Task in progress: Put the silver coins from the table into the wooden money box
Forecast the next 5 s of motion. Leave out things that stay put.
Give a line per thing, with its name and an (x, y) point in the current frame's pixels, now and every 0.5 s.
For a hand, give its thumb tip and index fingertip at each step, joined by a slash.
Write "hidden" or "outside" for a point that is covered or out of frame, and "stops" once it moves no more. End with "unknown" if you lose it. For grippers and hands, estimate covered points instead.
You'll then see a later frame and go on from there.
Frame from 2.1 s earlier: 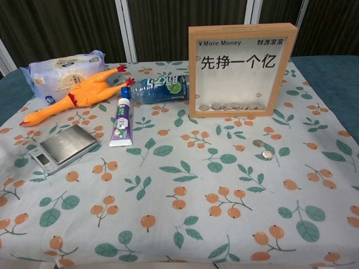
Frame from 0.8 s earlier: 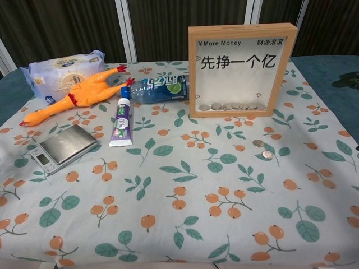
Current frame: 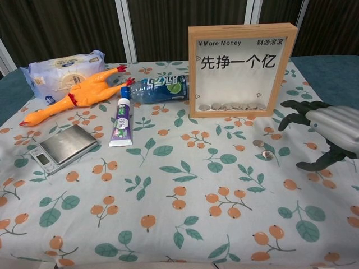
silver coin: (268, 155) (268, 155) (268, 155) (268, 155) (270, 158) (271, 159) (269, 156) (266, 155) (268, 128) (279, 29) (259, 9)
five-fingered robot hand: (298, 165)/(280, 129) (280, 168)/(271, 143) (275, 164)/(267, 147) (274, 161)/(267, 152) (272, 161)/(268, 155) (270, 163)/(263, 147) (268, 158)/(266, 151) (268, 155)/(266, 152) (271, 128)/(269, 124) (282, 28)/(280, 25) (262, 8)/(261, 4)

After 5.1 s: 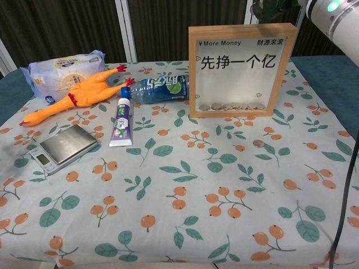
silver coin: (254, 10) (250, 23) (241, 71) (235, 101) stops
five-fingered robot hand: (256, 8)/(255, 5) (251, 20)/(251, 16) (259, 10)/(255, 7) (310, 52)/(300, 8) (314, 106)/(299, 56) (299, 144)/(280, 106) (278, 148)/(265, 126) (267, 153)/(257, 134) (264, 152)/(257, 138) (264, 150)/(257, 141) (264, 148)/(257, 141)

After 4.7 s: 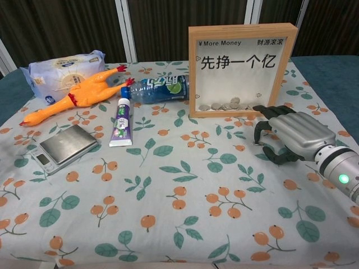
silver coin: (259, 143) (259, 143) (263, 146) (263, 147) (263, 146) (262, 144) (262, 141) (257, 119) hidden hidden (248, 19)
five-fingered robot hand: (265, 149)/(257, 142) (264, 147)/(257, 141) (264, 147)/(263, 143) (263, 150)/(260, 141) (263, 148)/(261, 141) (263, 146)/(263, 141) (264, 142)/(263, 138) (261, 119)/(260, 115) outside outside (251, 17)/(250, 13)

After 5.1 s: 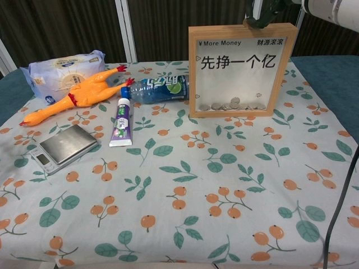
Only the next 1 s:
silver coin: (247, 23) hidden (238, 101)
five-fingered robot hand: (250, 21)/(248, 16) (252, 21)/(244, 0) outside

